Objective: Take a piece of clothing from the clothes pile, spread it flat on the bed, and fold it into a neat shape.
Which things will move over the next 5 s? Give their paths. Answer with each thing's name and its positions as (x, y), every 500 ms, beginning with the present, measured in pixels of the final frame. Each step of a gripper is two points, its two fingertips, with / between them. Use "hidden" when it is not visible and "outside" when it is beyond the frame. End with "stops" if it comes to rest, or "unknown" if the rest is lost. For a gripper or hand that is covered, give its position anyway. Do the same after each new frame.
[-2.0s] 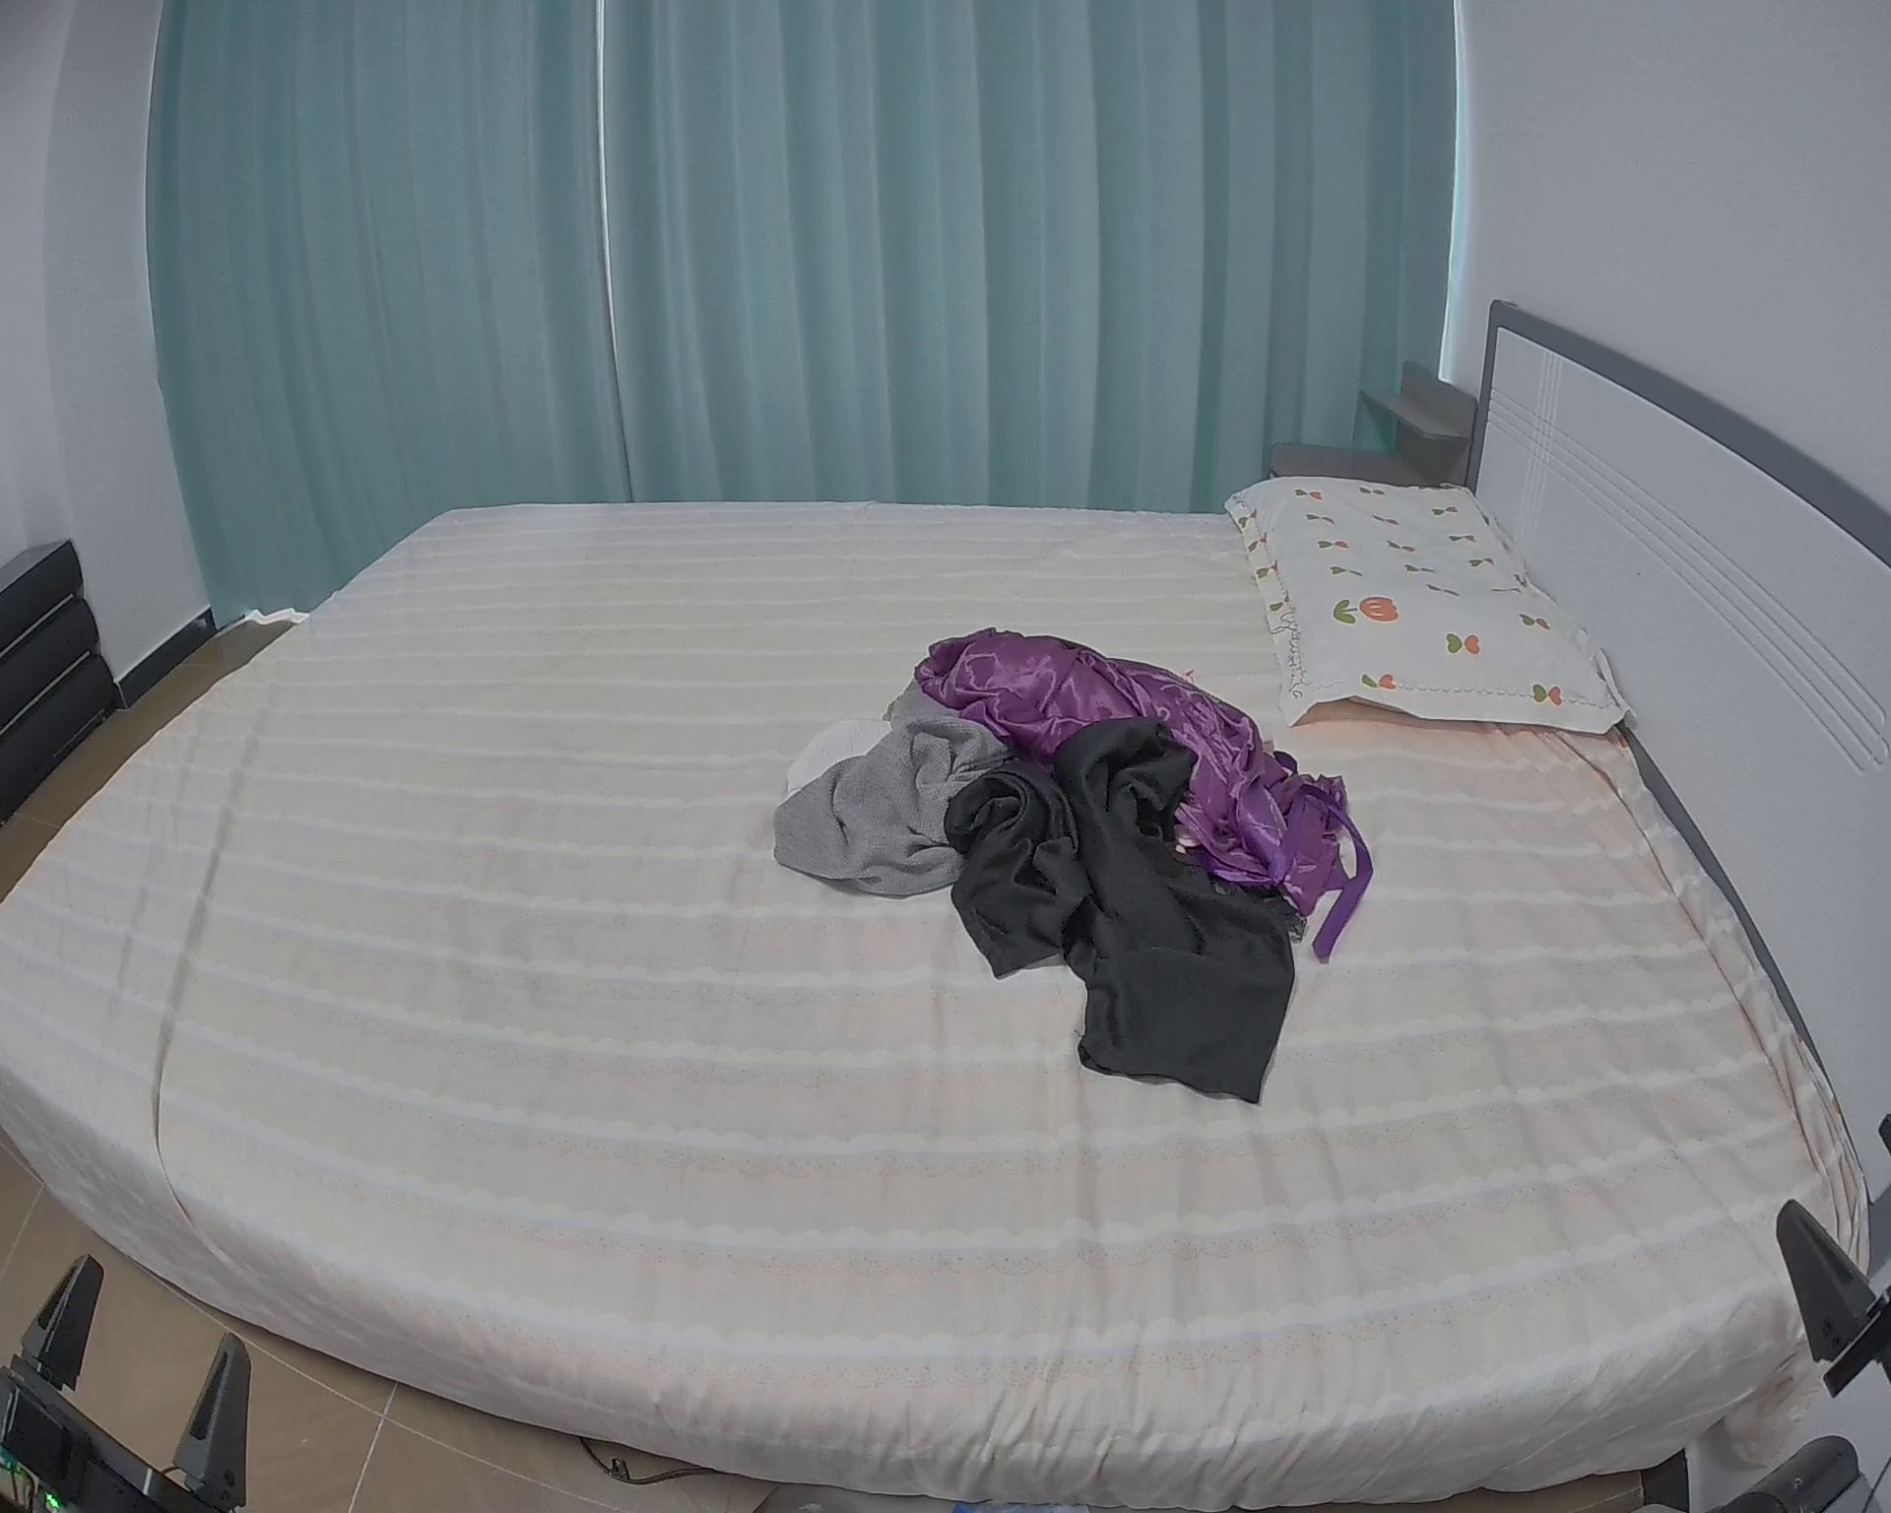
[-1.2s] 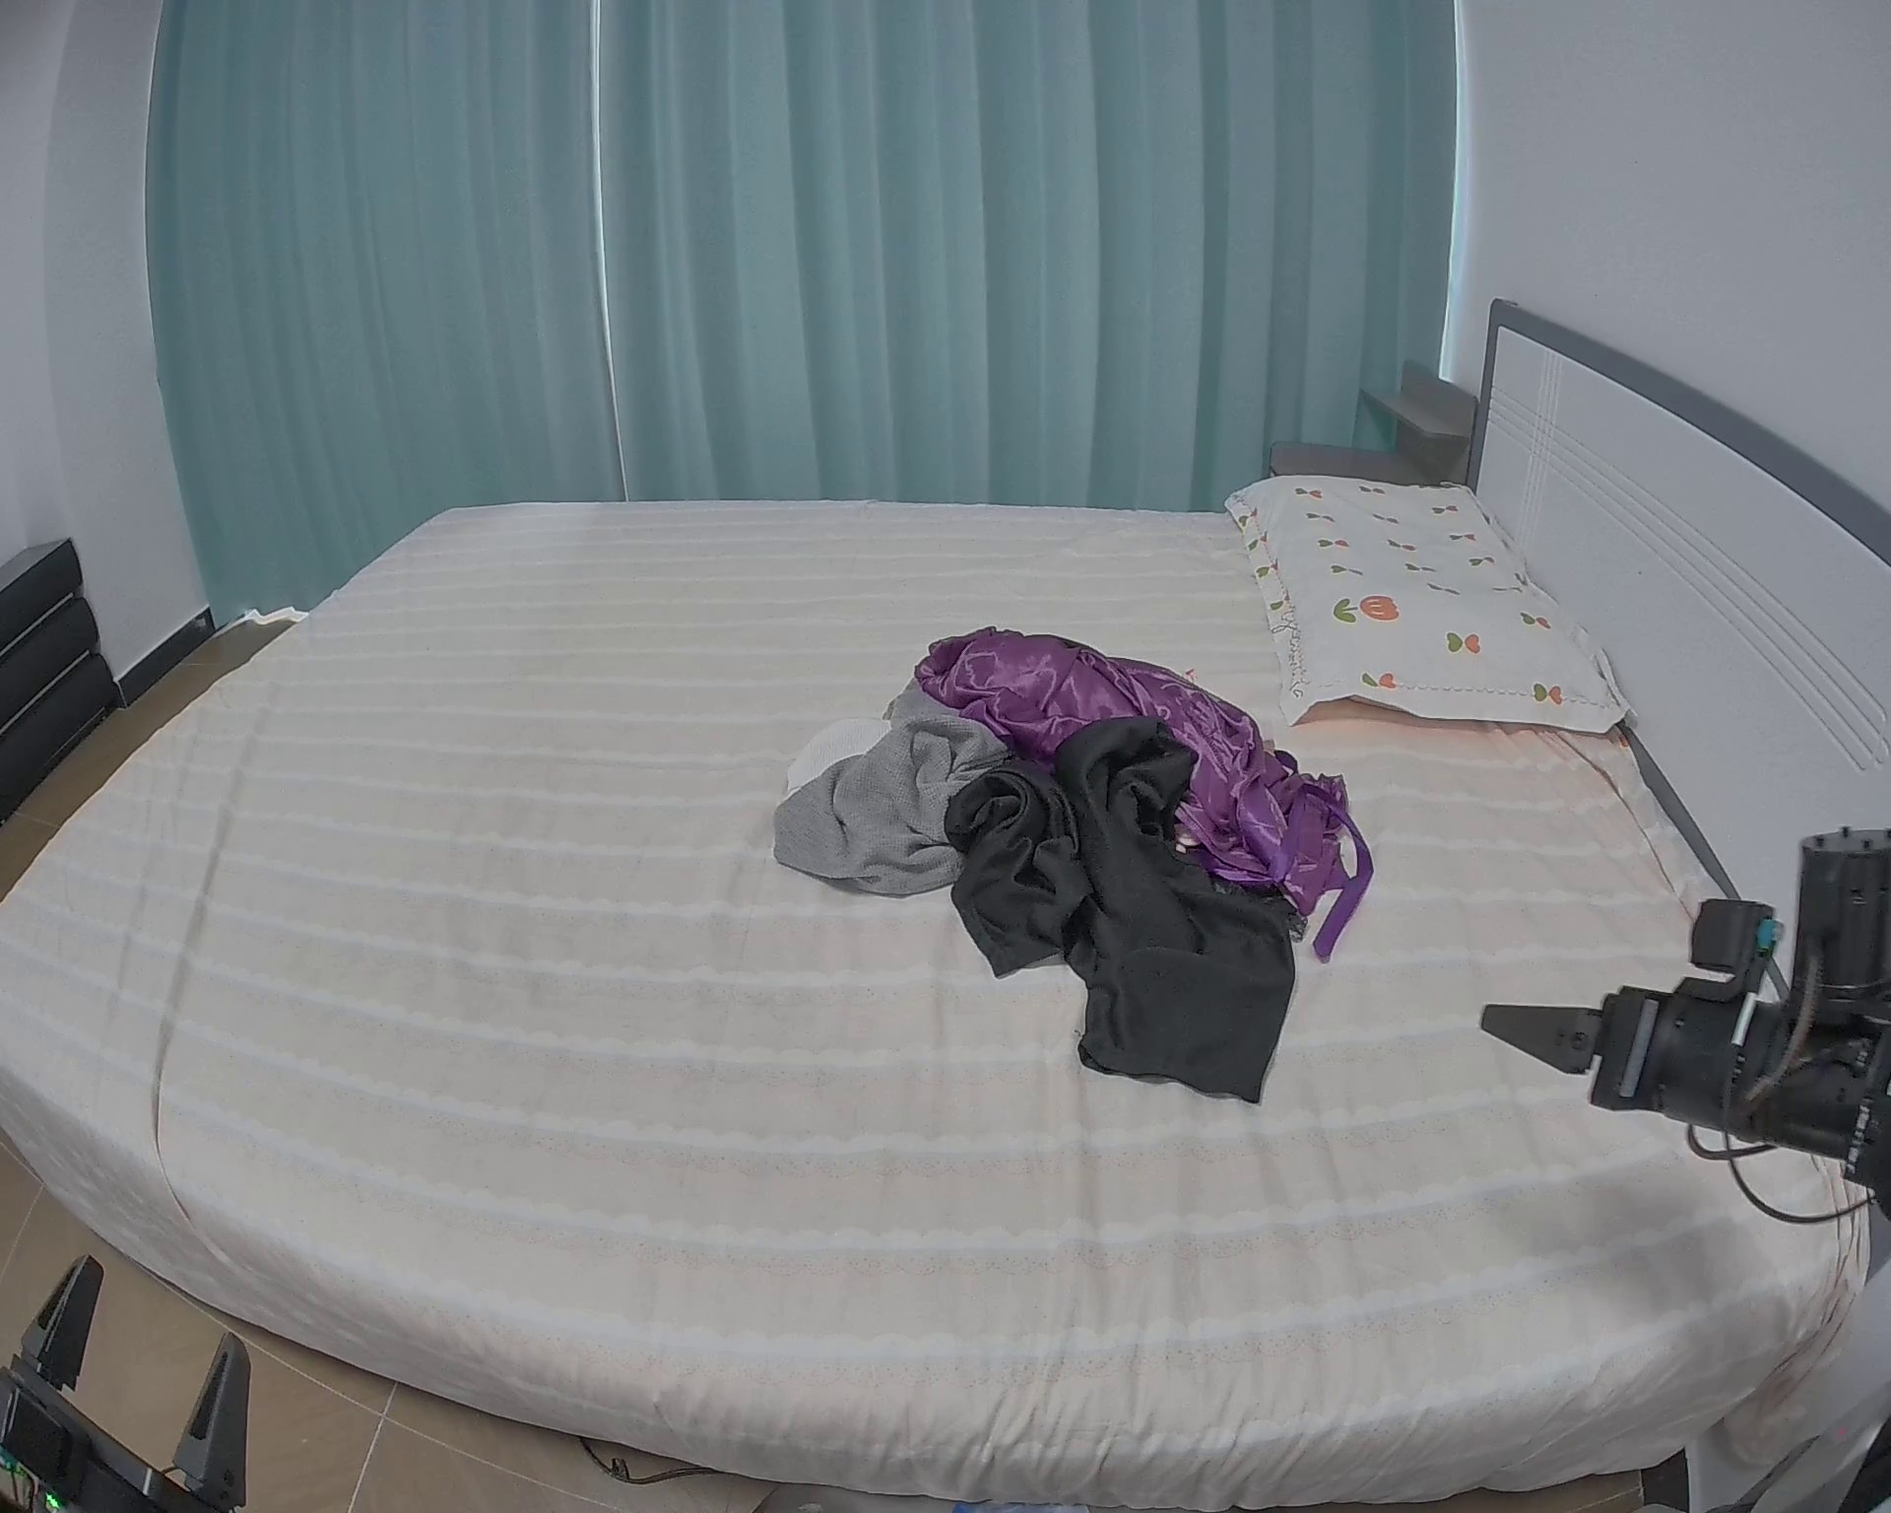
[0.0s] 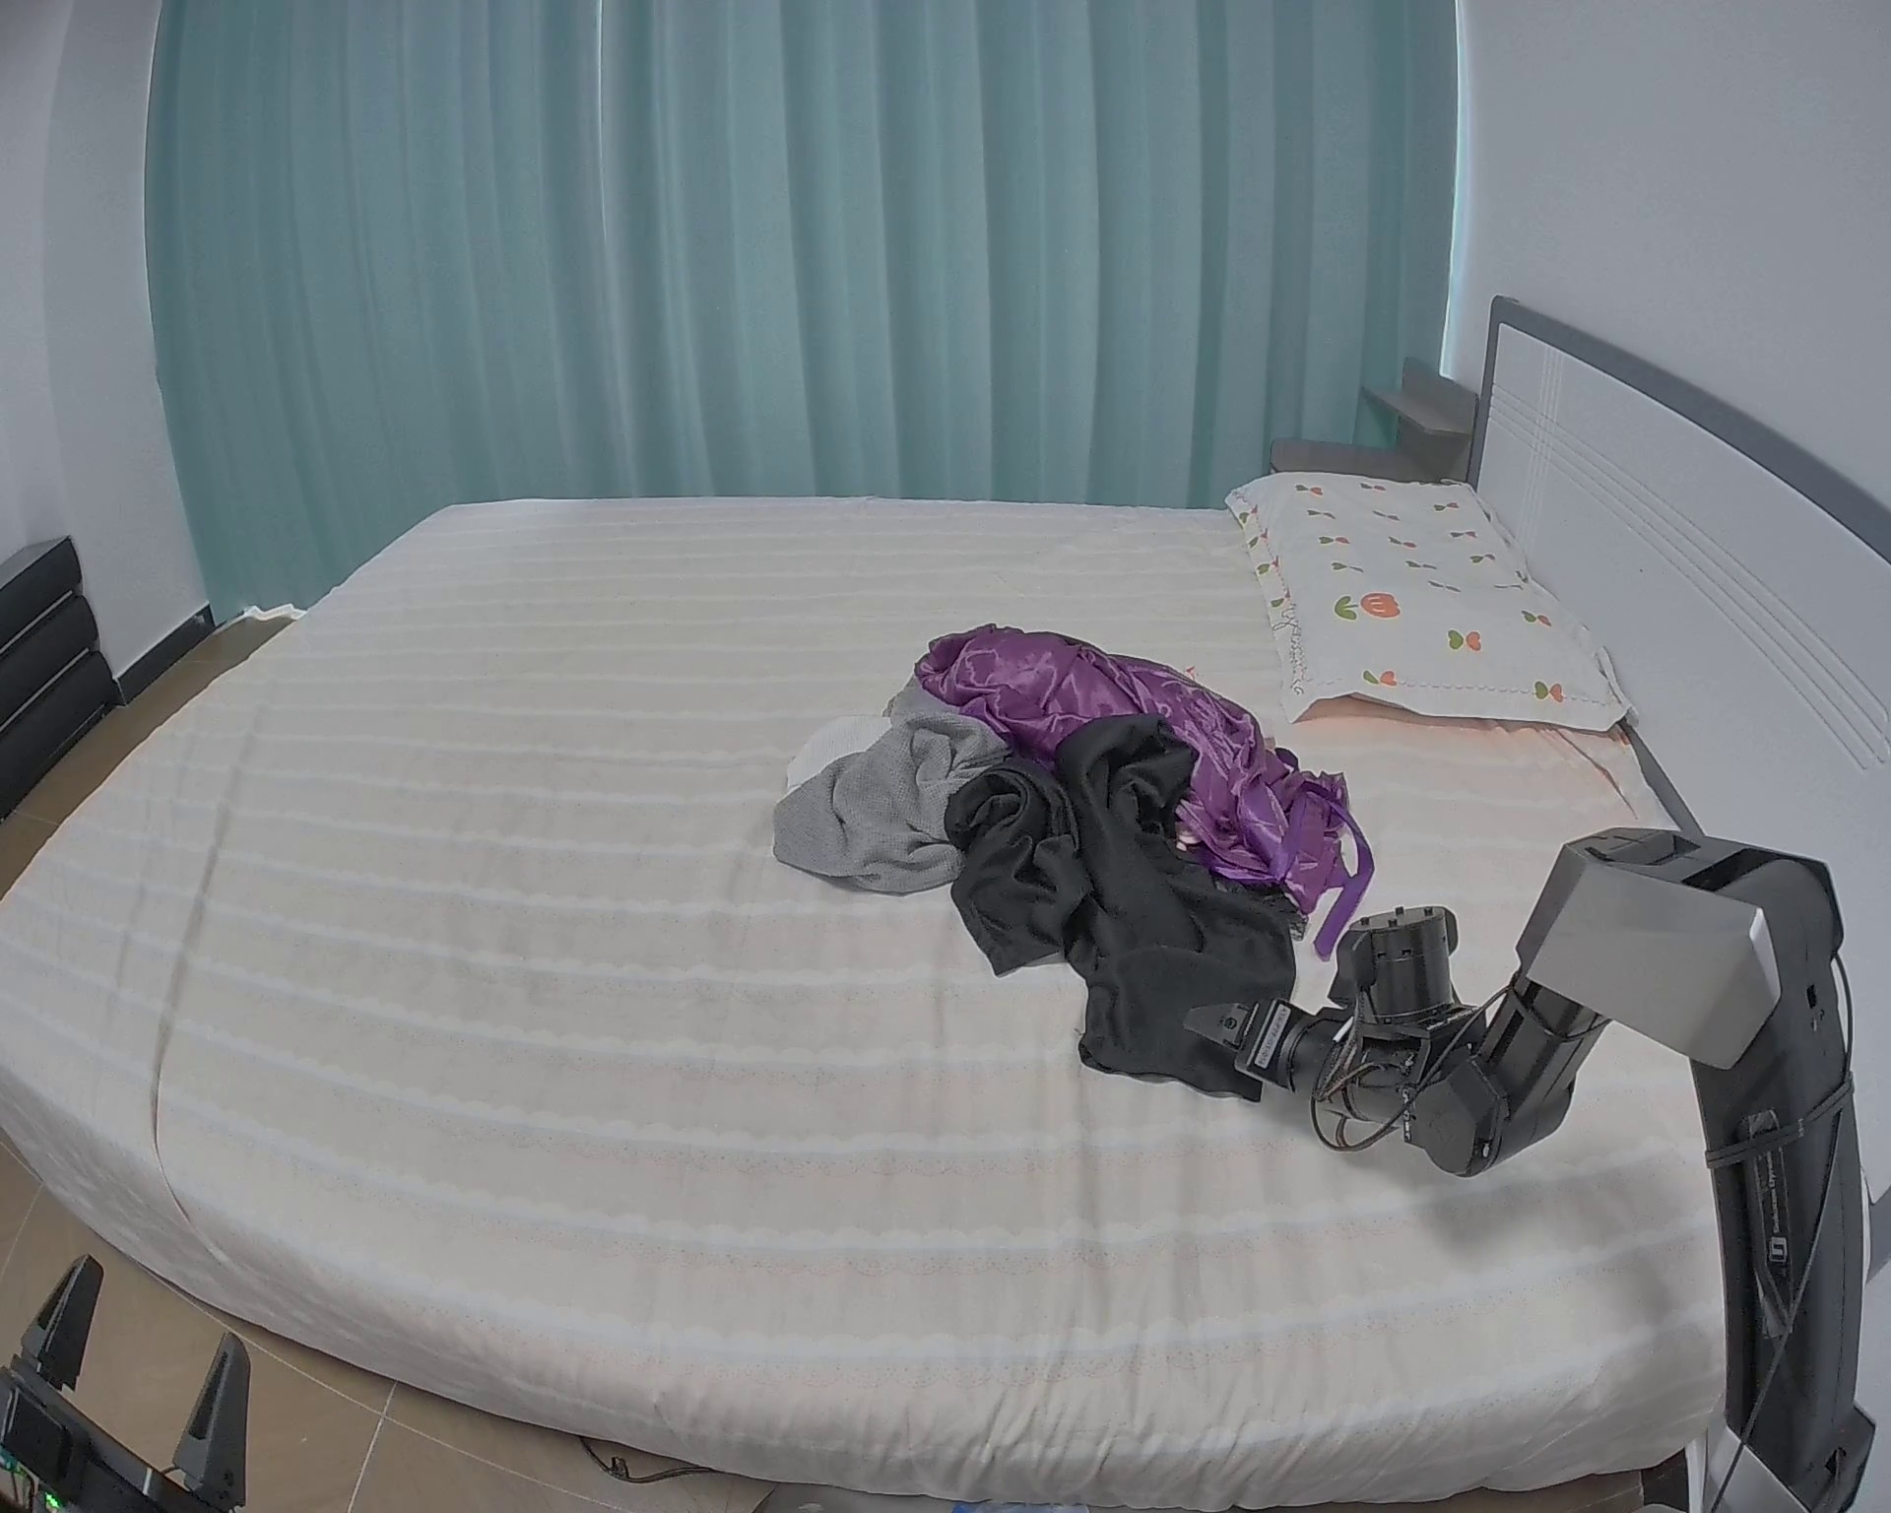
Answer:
black short-sleeved shirt: (1135, 907) (1135, 907) (1129, 901) (1140, 920) (1153, 940) (1171, 964) (1189, 988) (1200, 1005) (1198, 1011) (1208, 1002) (1227, 995)
robot's left gripper: (95, 1261)/(231, 1337) (95, 1261)/(231, 1337) (95, 1261)/(231, 1337) (95, 1261)/(231, 1337) (95, 1261)/(231, 1337) (96, 1257)/(236, 1342) (87, 1158)/(216, 1265) (371, 1174)/(502, 1270) (646, 1139)/(789, 1189) (898, 1065)/(1038, 1093) (945, 1015)/(1078, 1031)
robot's right gripper: (1195, 1022)/(1285, 1068) (1179, 1018)/(1239, 1047) (1221, 1023)/(1225, 1027) (1240, 1014)/(1244, 1018) (1269, 981)/(1273, 985) (1290, 947)/(1294, 950) (1299, 904)/(1302, 906) (1324, 874)/(1326, 876) (1316, 882)/(1318, 885) (1321, 871)/(1324, 874) (1361, 833)/(1363, 836)

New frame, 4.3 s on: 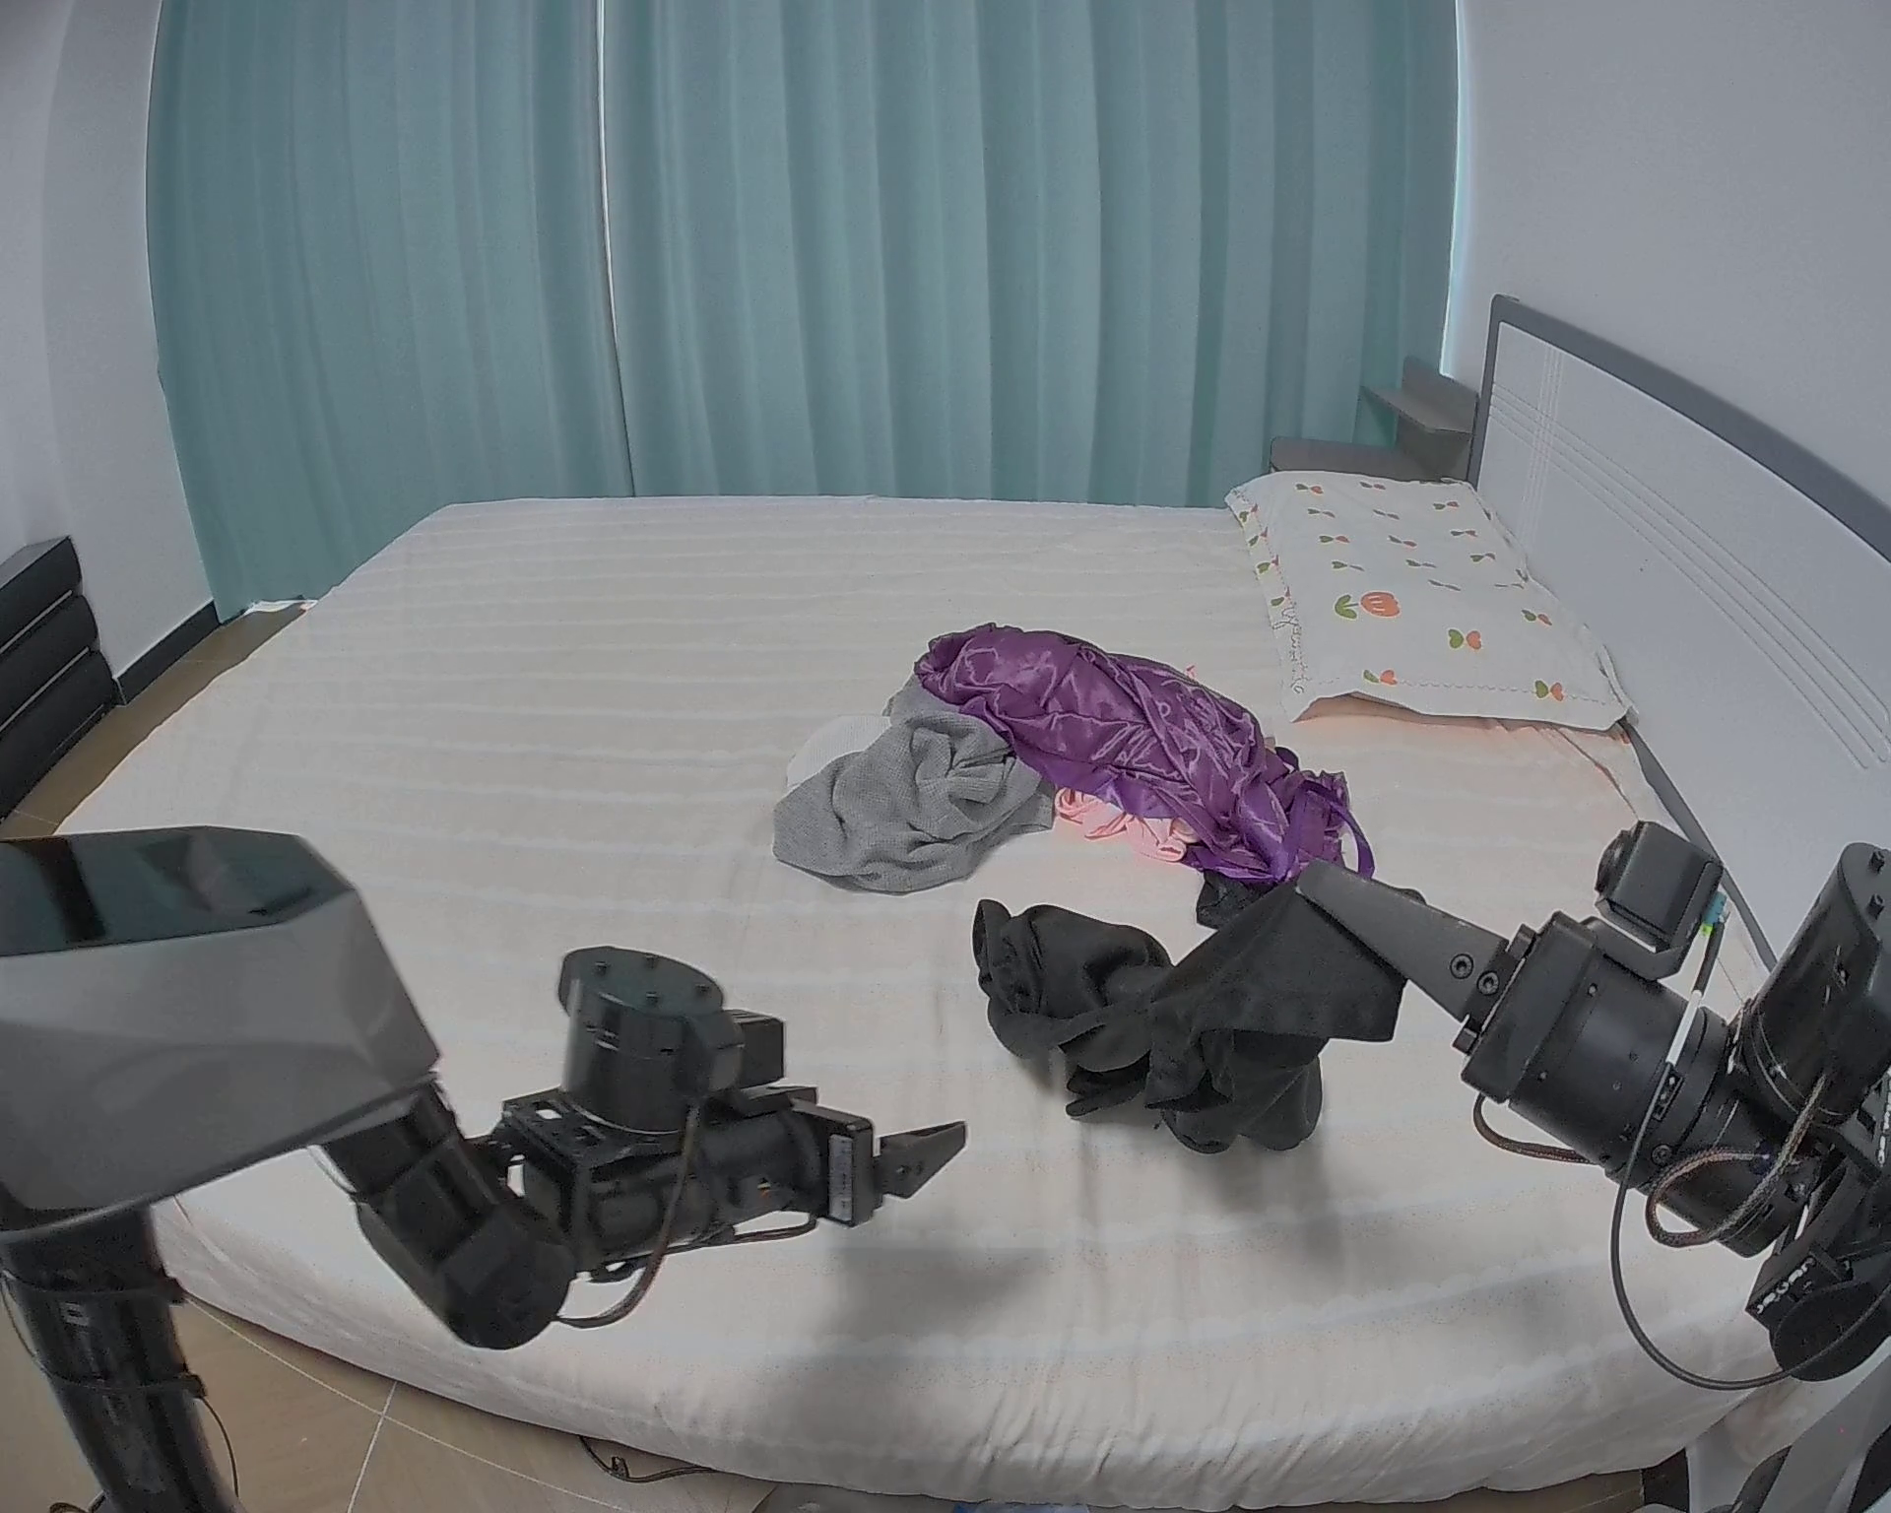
black short-sleeved shirt: (1197, 1011) (1226, 990) (1229, 1001) (1237, 1012) (1158, 869) (1138, 959) (1114, 1044) (1108, 1058) (1096, 1046) (1103, 1041) (1126, 1054)
robot's left gripper: (816, 1090)/(959, 1122) (948, 1045)/(1082, 1068) (926, 981)/(1014, 985) (924, 968)/(932, 968) (781, 775)/(789, 772) (733, 852)/(741, 848) (713, 1011)/(721, 1007) (722, 1074)/(730, 1071) (702, 1055)/(710, 1052) (691, 1035)/(699, 1032) (683, 1019)/(691, 1016)
robot's right gripper: (1314, 879)/(1317, 881) (1347, 846)/(1350, 848) (1388, 812)/(1390, 815) (1408, 792)/(1411, 796) (1467, 547)/(1471, 553) (1441, 734)/(1444, 739) (1398, 906)/(1402, 911) (1383, 940)/(1388, 944) (1382, 946)/(1386, 950) (1394, 930)/(1398, 934) (1403, 913)/(1407, 918)

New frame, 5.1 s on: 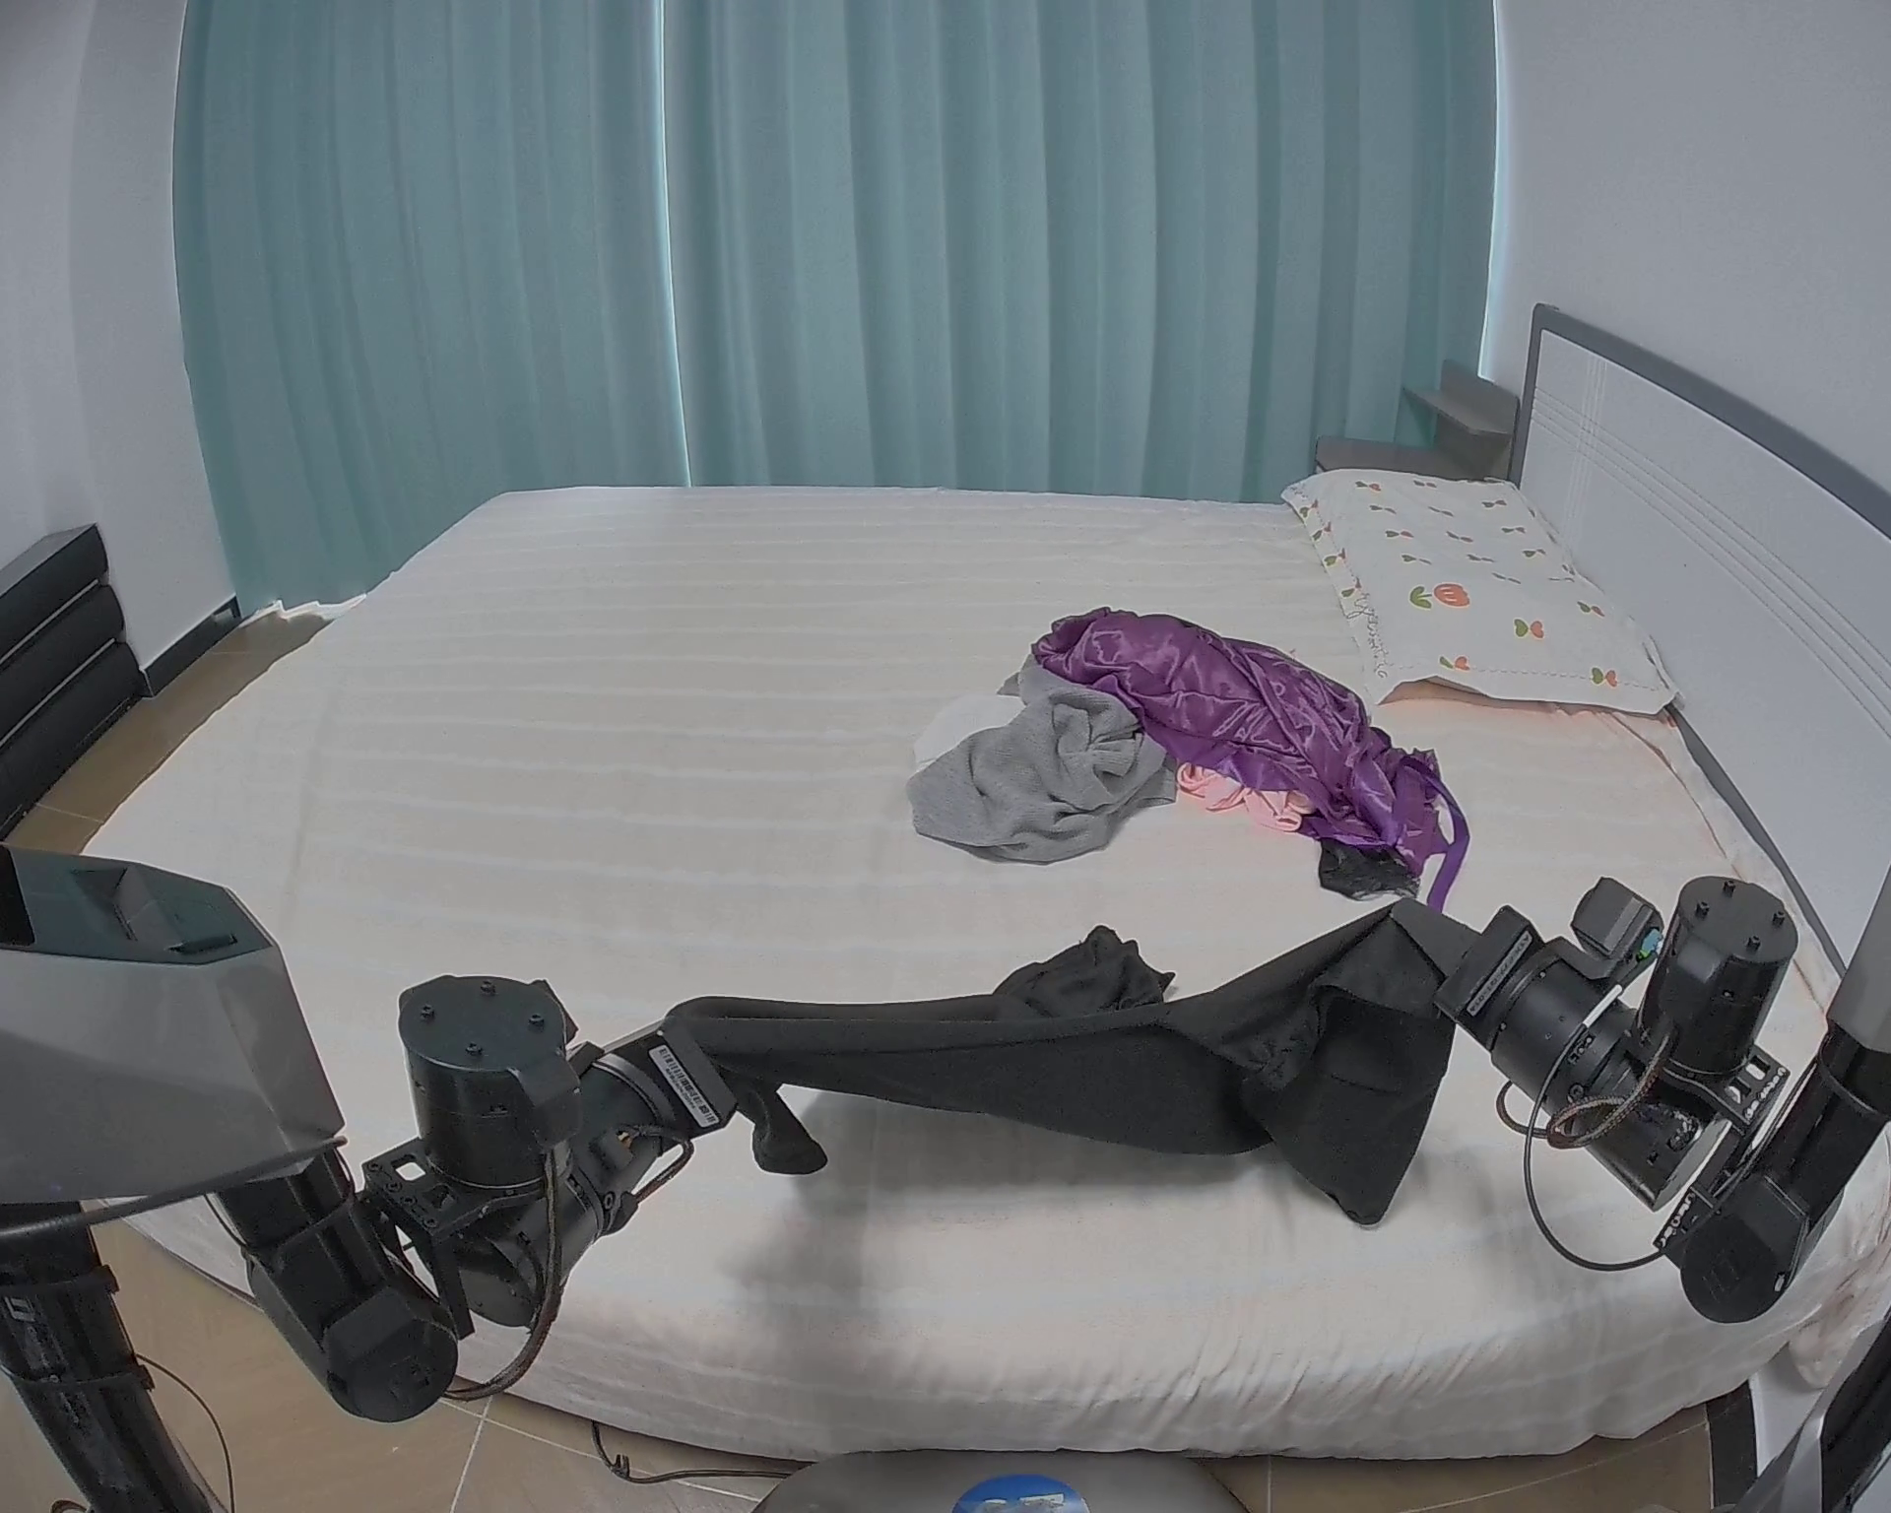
black short-sleeved shirt: (1132, 1058) (1139, 1064) (1144, 1069) (1147, 1077) (1151, 1086) (1156, 1094) (1158, 1057) (1158, 952) (1142, 907) (1121, 934) (1105, 990)
robot's left gripper: (683, 1017)/(690, 1013) (678, 1008)/(686, 1004) (677, 1006)/(685, 1003) (676, 1007)/(684, 1003) (663, 1008)/(670, 1004) (666, 1041)/(674, 1037) (646, 1031)/(654, 1028) (602, 899)/(611, 896) (608, 818)/(617, 814) (648, 824)/(657, 819) (665, 841)/(673, 837)
robot's right gripper: (1404, 913)/(1408, 917) (1411, 902)/(1415, 907) (1411, 901)/(1415, 906) (1411, 903)/(1414, 907) (1414, 903)/(1418, 908) (1443, 926)/(1447, 930) (1553, 864)/(1556, 869) (1631, 625)/(1633, 631) (1566, 548)/(1569, 554) (1512, 587)/(1516, 593) (1448, 580)/(1453, 585)

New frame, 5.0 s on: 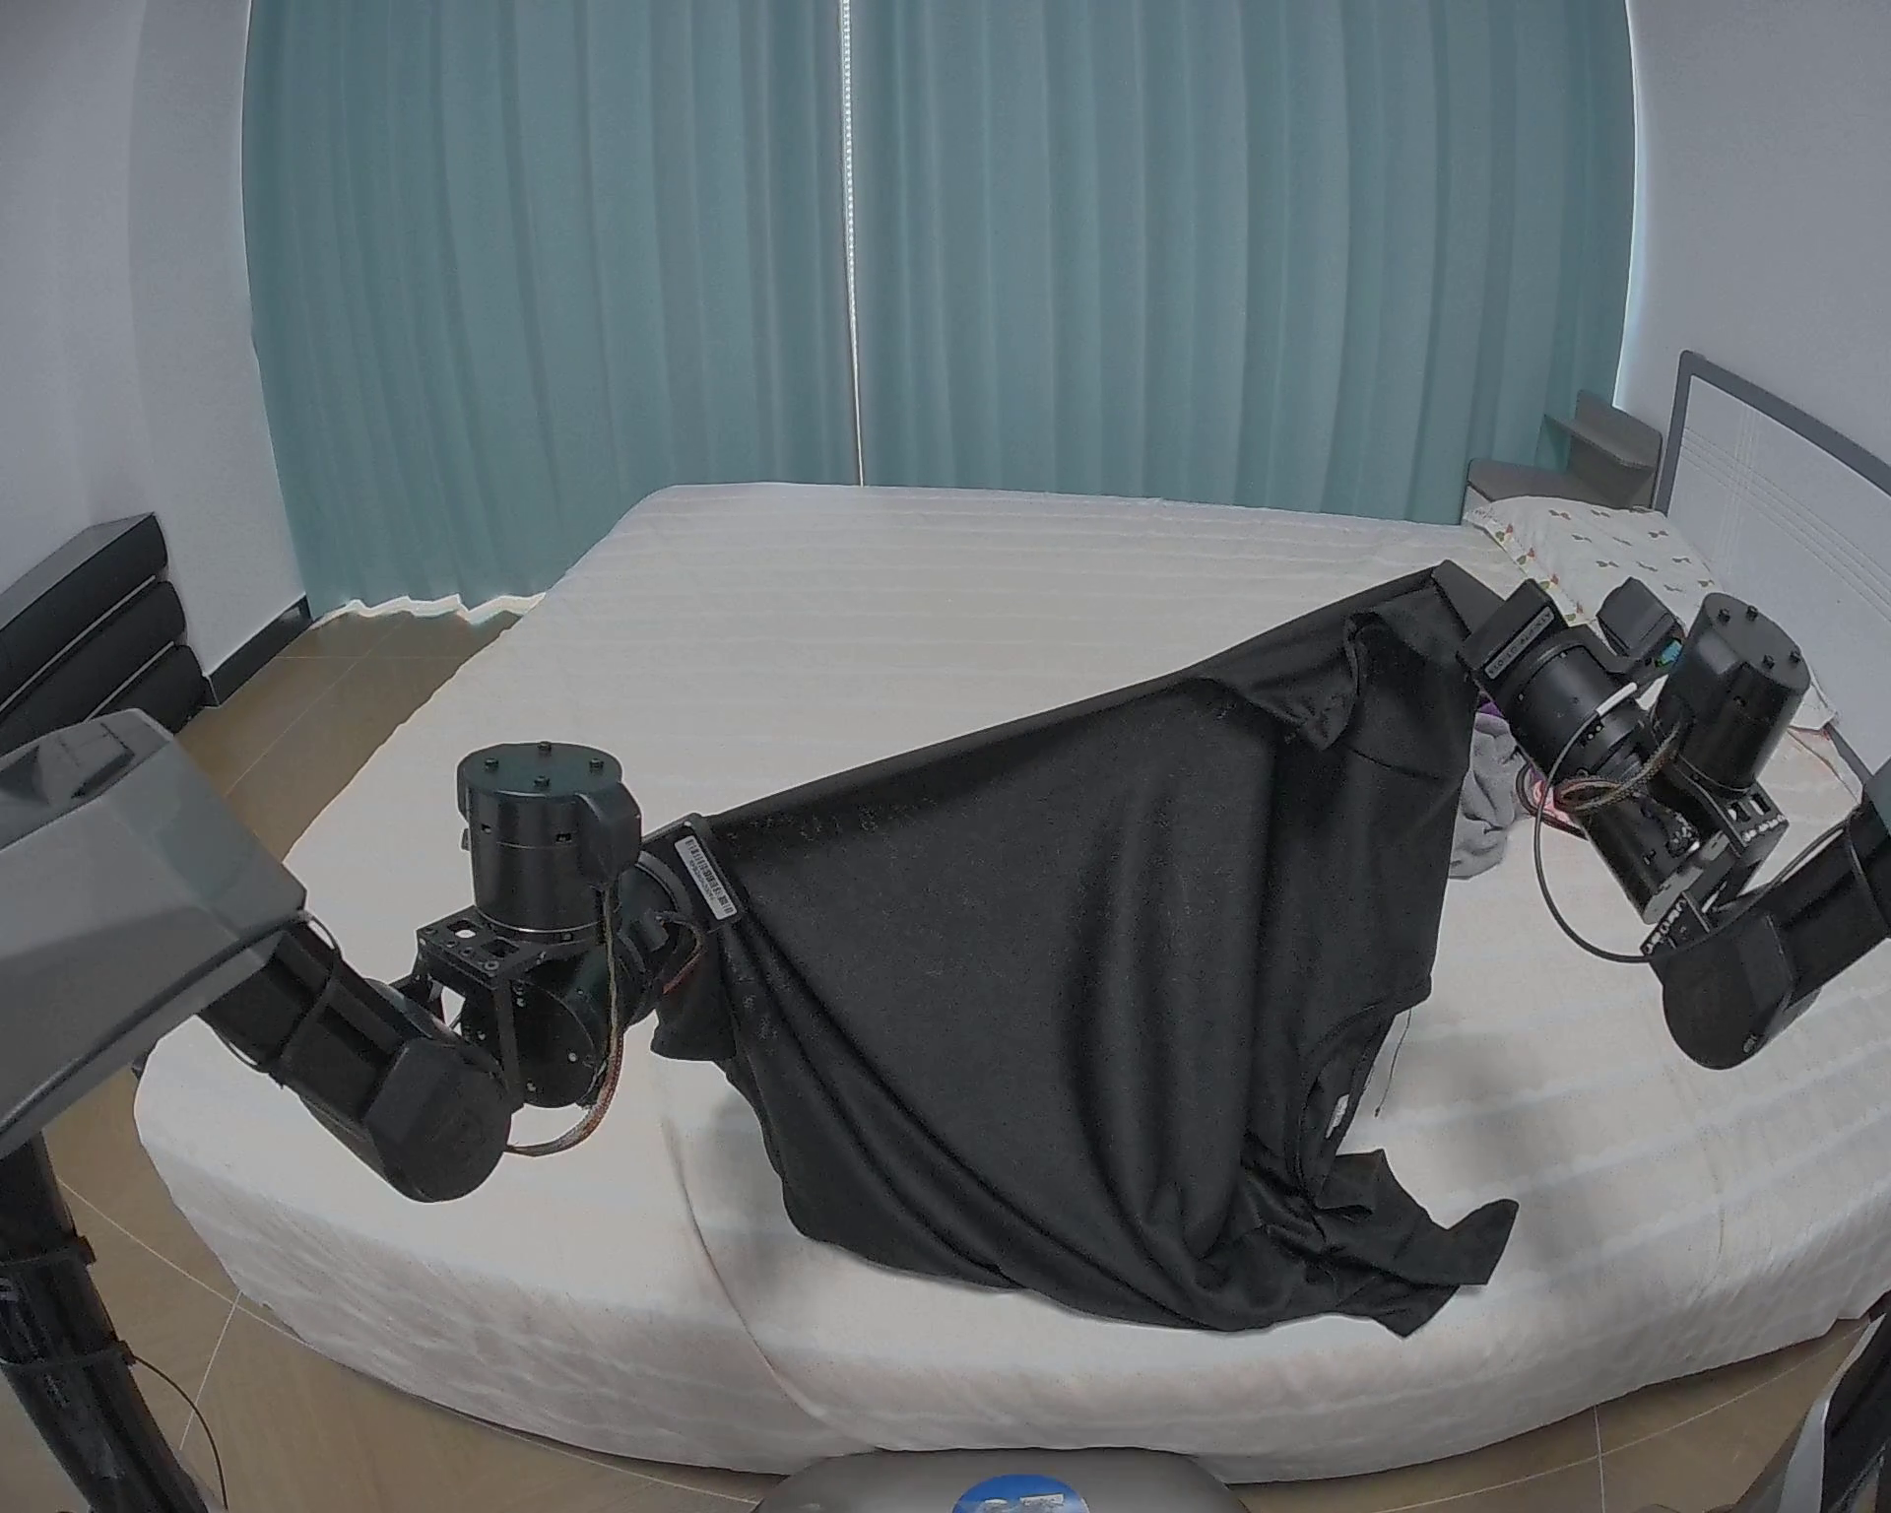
black short-sleeved shirt: (1105, 990) (1073, 1049) (1073, 1138) (1041, 1111) (1018, 1115) (1030, 1131) (1040, 1141) (1043, 1142) (1073, 1129) (1105, 1117) (1105, 1122)
robot's left gripper: (665, 841)/(673, 837) (681, 880)/(689, 876) (647, 949)/(754, 888) (597, 877)/(710, 805) (506, 880)/(633, 816) (566, 916)/(686, 851) (579, 977)/(697, 914) (606, 1016)/(718, 937) (582, 993)/(686, 903) (599, 937)/(694, 845) (634, 976)/(727, 895)
robot's right gripper: (1448, 580)/(1453, 585) (1362, 702)/(1366, 707) (1281, 766)/(1357, 828) (1336, 784)/(1402, 862) (1344, 886)/(1412, 957) (1246, 908)/(1318, 971) (1169, 931)/(1248, 985) (1177, 953)/(1203, 970) (1269, 892)/(1273, 896) (1357, 844)/(1360, 848) (1329, 850)/(1395, 918)

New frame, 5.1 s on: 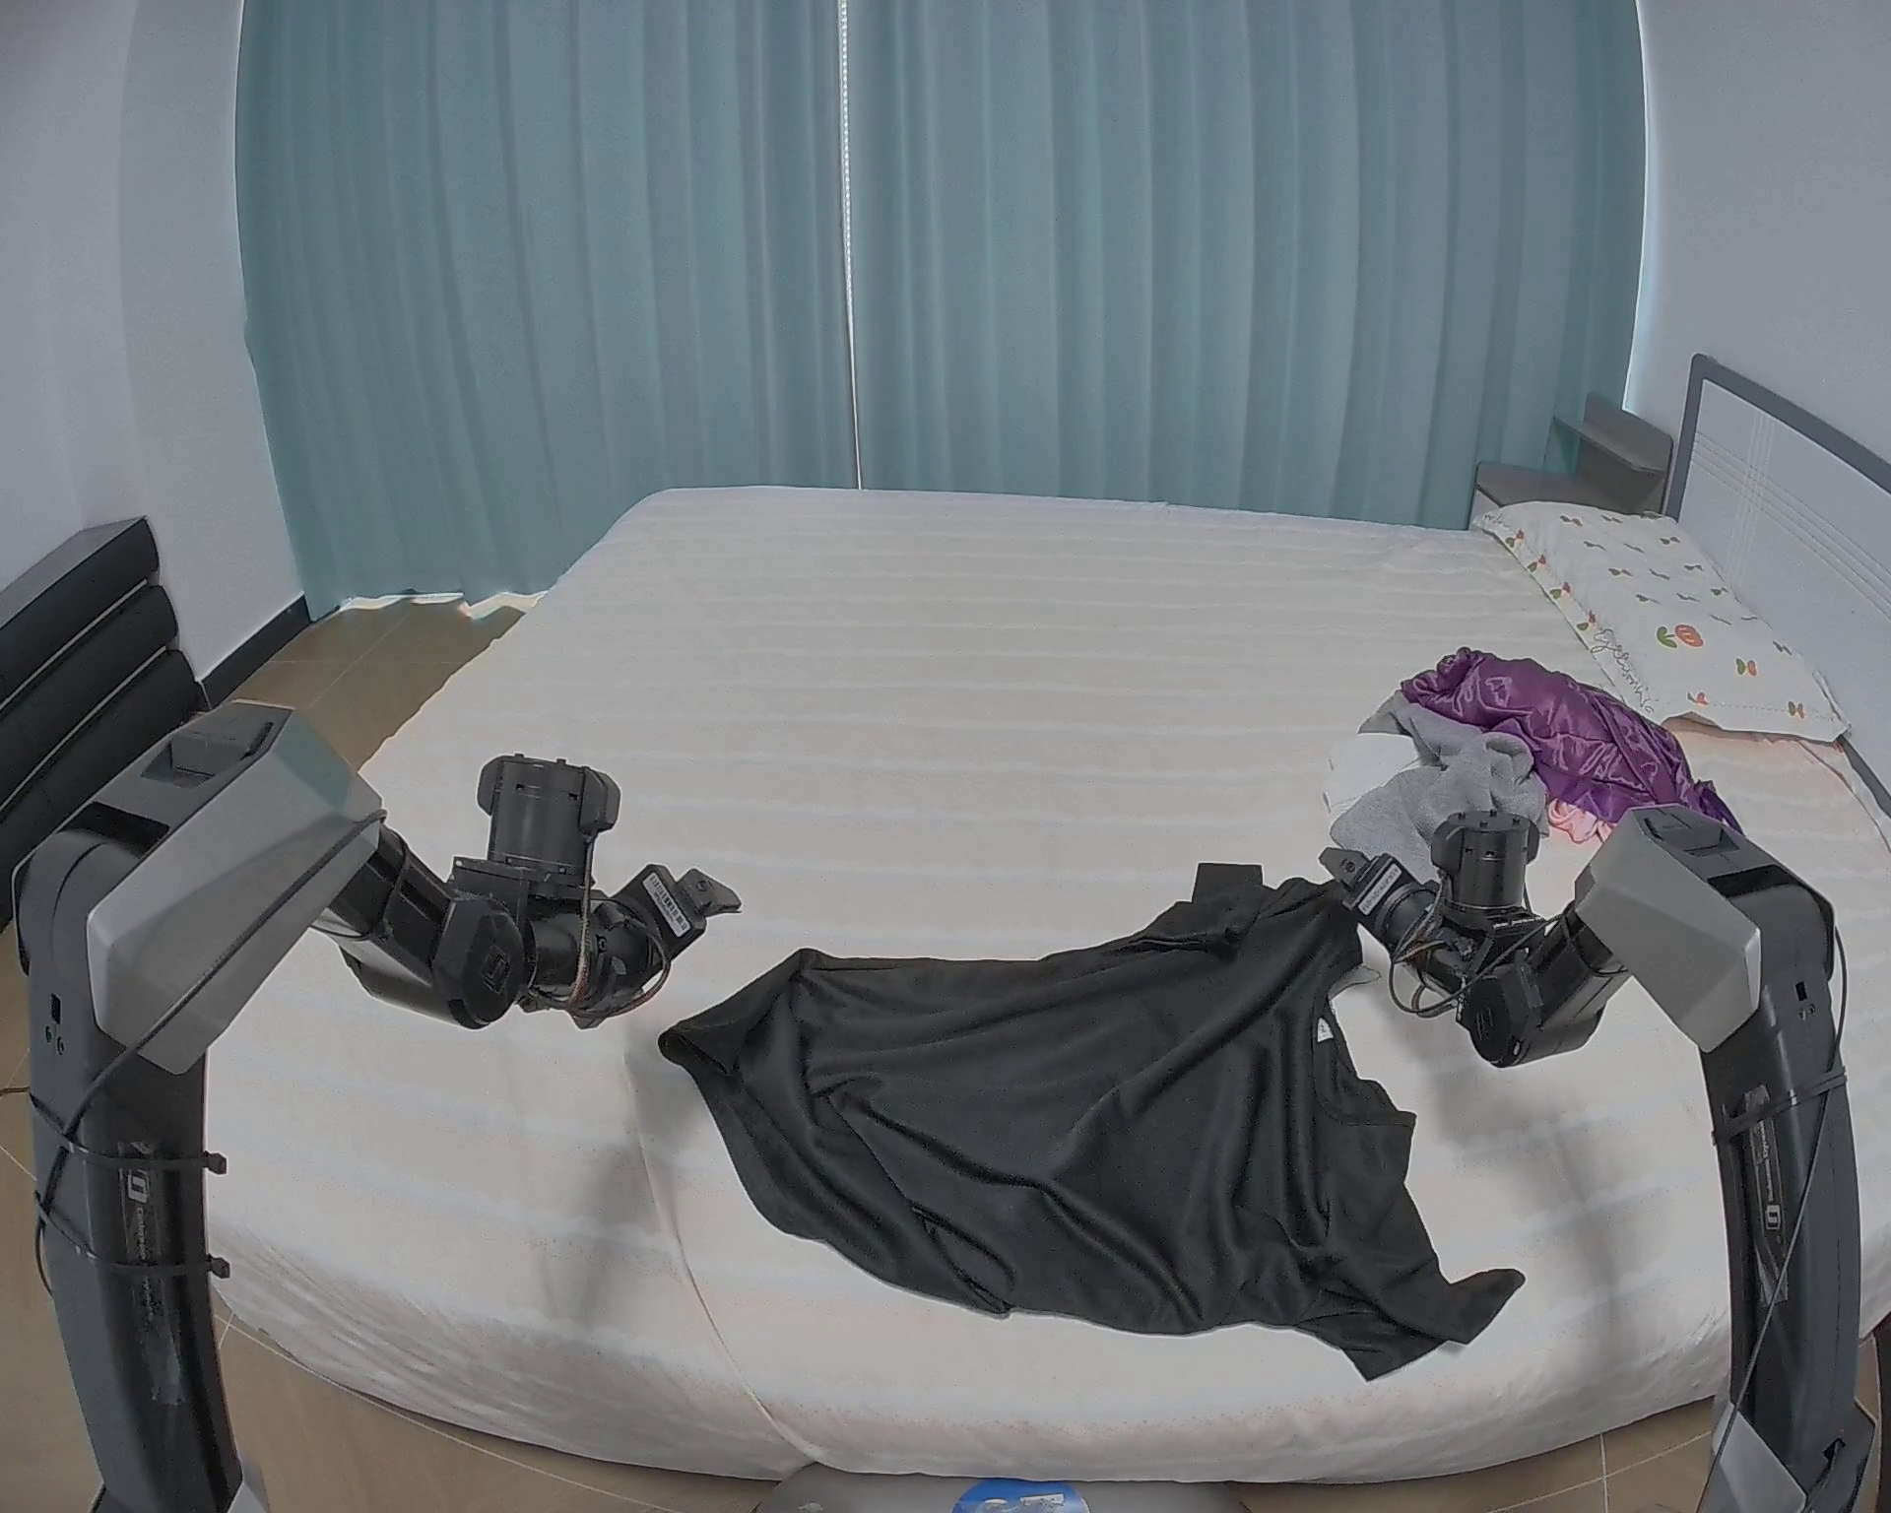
black short-sleeved shirt: (1105, 1123) (1105, 1123) (1105, 1123) (1096, 1078) (1090, 1064) (1097, 1060) (1112, 1050) (1128, 1041) (1145, 1027) stops
robot's left gripper: (640, 982)/(733, 903) (653, 1039)/(749, 962) (628, 1114)/(721, 1021) (631, 1162)/(722, 1072) (634, 1176)/(724, 1087) (633, 1179)/(724, 1090) (630, 1175)/(720, 1087) (629, 1138)/(715, 1049) (635, 1109)/(725, 1028) (688, 1100)/(792, 1034) (717, 1115)/(825, 1052)
robot's right gripper: (1328, 861)/(1395, 928) (1340, 937)/(1406, 1009) (1382, 1020)/(1448, 1090) (1381, 1071)/(1447, 1138) (1372, 1086)/(1440, 1151) (1362, 1056)/(1431, 1117) (1341, 1043)/(1364, 1062) (1438, 951)/(1442, 955) (1497, 861)/(1501, 866) (1497, 865)/(1500, 870) (1457, 881)/(1512, 951)

